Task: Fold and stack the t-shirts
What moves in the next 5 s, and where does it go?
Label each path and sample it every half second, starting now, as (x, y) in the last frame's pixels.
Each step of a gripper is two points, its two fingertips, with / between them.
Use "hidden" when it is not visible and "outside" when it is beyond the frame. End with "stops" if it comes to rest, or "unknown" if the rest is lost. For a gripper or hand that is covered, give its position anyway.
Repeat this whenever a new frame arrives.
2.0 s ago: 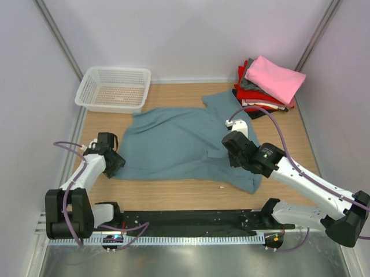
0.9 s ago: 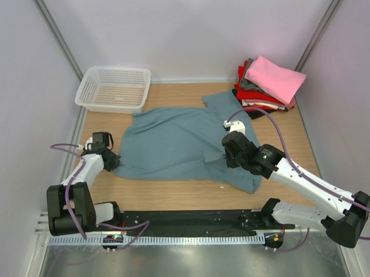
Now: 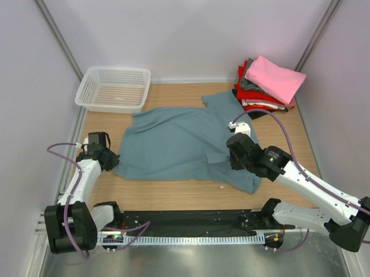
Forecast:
blue-grey t-shirt: (192, 144) (195, 141) (195, 141) (196, 141) (196, 141) (196, 141) (196, 141) (196, 141) (192, 142) (183, 145) (182, 145)
robot's left gripper: (117, 163)/(117, 163) (114, 143)/(114, 143) (123, 139)/(123, 139) (118, 132)/(129, 123) (118, 169)/(131, 156) (123, 162)/(132, 152) (129, 153)/(129, 153) (127, 154)/(127, 154) (122, 157)/(123, 157) (112, 164)/(112, 163) (113, 166)/(113, 166)
robot's right gripper: (233, 160)/(233, 160) (238, 148)/(238, 147) (243, 141)/(243, 141) (231, 136)/(249, 132) (250, 146)/(268, 158) (256, 167)/(264, 182) (257, 175)/(261, 187) (256, 177)/(259, 185) (258, 174)/(258, 174) (261, 168)/(264, 175) (245, 168)/(249, 176)

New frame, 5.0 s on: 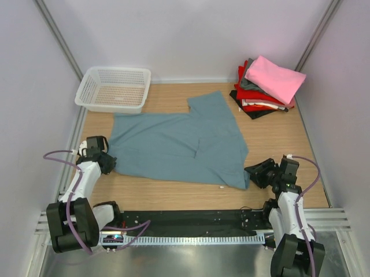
robot's left gripper: (113, 167)/(113, 166) (107, 168)/(107, 168) (109, 168)/(109, 168) (112, 168)/(112, 168) (112, 169)/(112, 169) (110, 169)/(110, 169) (109, 170)/(109, 170) (107, 168)/(110, 164) (92, 154)/(106, 140) (98, 156)/(111, 144) (100, 156)/(113, 145)
robot's right gripper: (245, 169)/(249, 176) (253, 176)/(253, 177) (259, 166)/(262, 178) (247, 163)/(253, 171) (236, 180)/(240, 185) (241, 176)/(241, 176) (239, 165)/(244, 170) (246, 143)/(257, 152) (223, 110)/(236, 114) (213, 94)/(225, 95) (213, 98)/(216, 98)

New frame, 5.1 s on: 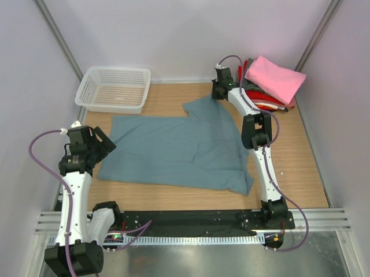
blue-grey t-shirt: (180, 149) (179, 151) (178, 154) (175, 160) (179, 165) (182, 166) (182, 166) (182, 165) (189, 154) (189, 151) (190, 150)
robot's left gripper: (100, 157)/(113, 145) (100, 156)/(113, 145) (99, 156)/(113, 145) (99, 156)/(111, 144) (125, 139)/(138, 131) (143, 127)/(153, 122) (146, 126)/(154, 123) (149, 119)/(149, 119) (135, 103)/(135, 103) (130, 106)/(130, 106) (130, 107)/(130, 107)
robot's right gripper: (213, 98)/(213, 98) (213, 106)/(213, 106) (219, 119)/(219, 119) (233, 143)/(233, 143) (260, 150)/(260, 150) (261, 151)/(261, 151) (260, 152)/(260, 152) (257, 148)/(257, 148) (262, 118)/(262, 118) (251, 103)/(251, 103) (244, 96)/(244, 96)

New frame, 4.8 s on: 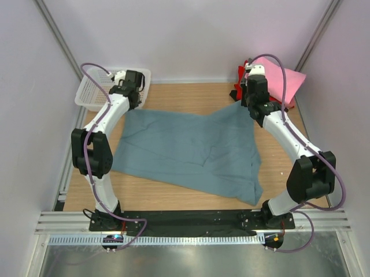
blue-grey t-shirt: (190, 150) (190, 151) (188, 161) (188, 163) (187, 163) (187, 163) (185, 159) (185, 153) (192, 150) (198, 149) (200, 146)
robot's left gripper: (129, 107)/(129, 107) (131, 114)/(131, 114) (128, 119)/(128, 119) (123, 128)/(123, 128) (108, 141)/(125, 135) (122, 136)/(137, 130) (134, 148)/(149, 145) (144, 171)/(160, 169) (181, 189)/(197, 187) (171, 202)/(190, 201) (153, 194)/(172, 192)
robot's right gripper: (247, 96)/(247, 96) (249, 103)/(249, 103) (248, 135)/(248, 135) (250, 148)/(250, 148) (244, 157)/(256, 166) (233, 155)/(249, 167) (219, 151)/(237, 159) (191, 107)/(206, 113) (174, 94)/(186, 99) (180, 89)/(192, 96) (191, 78)/(205, 85)

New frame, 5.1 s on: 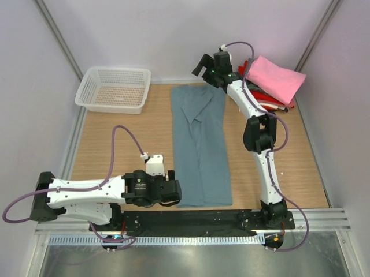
blue-grey t-shirt: (201, 145) (201, 145) (201, 145) (201, 145) (200, 143) (199, 137) (199, 127) (199, 122) stops
robot's left gripper: (153, 192)/(172, 191) (166, 191)/(181, 190) (174, 199)/(187, 199) (179, 201)/(185, 201) (179, 202)/(179, 202) (179, 173)/(179, 173) (176, 142)/(176, 142) (177, 123)/(178, 123) (166, 115)/(178, 111) (160, 136)/(174, 132) (164, 156)/(177, 152)
robot's right gripper: (192, 73)/(206, 81) (207, 146)/(226, 151) (225, 192)/(238, 196) (227, 199)/(230, 199) (230, 201)/(231, 201) (223, 169)/(223, 170) (225, 138)/(226, 138) (225, 123)/(225, 123) (216, 108)/(232, 111) (221, 135)/(237, 141) (219, 152)/(229, 156)

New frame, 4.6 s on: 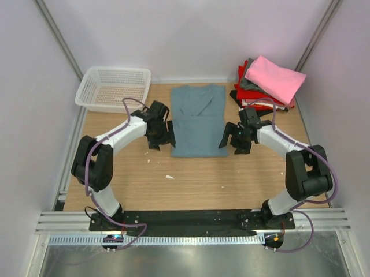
blue-grey t-shirt: (199, 121) (199, 121) (199, 125) (201, 136) (202, 145) (202, 143) (202, 138) (201, 133) (201, 131) (199, 132) (192, 134)
robot's left gripper: (161, 149)/(175, 146) (165, 156)/(177, 152) (174, 155)/(175, 154) (176, 160)/(176, 160) (177, 175)/(177, 175) (175, 159)/(175, 159) (173, 116)/(174, 116) (172, 122)/(183, 119) (165, 126)/(177, 123) (144, 149)/(157, 148) (131, 158)/(146, 157)
robot's right gripper: (220, 147)/(235, 152) (220, 154)/(228, 157) (221, 155)/(222, 155) (225, 162)/(225, 162) (230, 174)/(231, 174) (233, 160)/(233, 160) (227, 125)/(228, 126) (225, 125)/(239, 131) (221, 128)/(236, 136) (215, 122)/(223, 128) (211, 130)/(212, 130)

